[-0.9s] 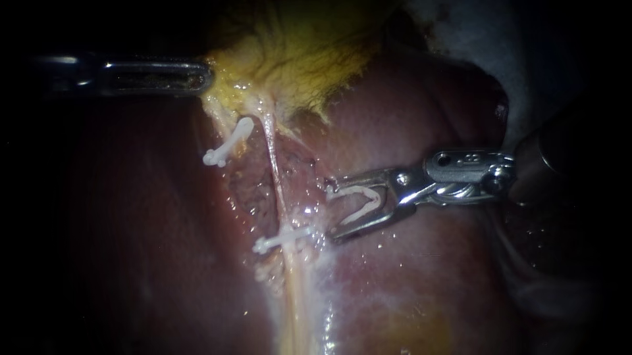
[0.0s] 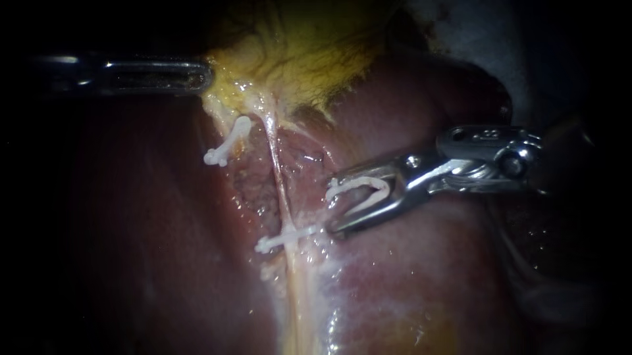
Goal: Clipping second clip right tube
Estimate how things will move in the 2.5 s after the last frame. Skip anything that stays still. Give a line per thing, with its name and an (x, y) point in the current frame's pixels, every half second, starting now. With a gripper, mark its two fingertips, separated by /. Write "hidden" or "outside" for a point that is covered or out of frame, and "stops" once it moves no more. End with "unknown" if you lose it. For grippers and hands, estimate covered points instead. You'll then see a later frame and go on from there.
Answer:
white surgical clip: (357, 200) (327, 201) (299, 206) (279, 214) (267, 218) (260, 220)
right gripper: (332, 181)/(327, 230) (304, 186)/(294, 230) (272, 197)/(268, 234) (245, 213)/(254, 241) (232, 223)/(239, 241) (224, 229)/(230, 242)

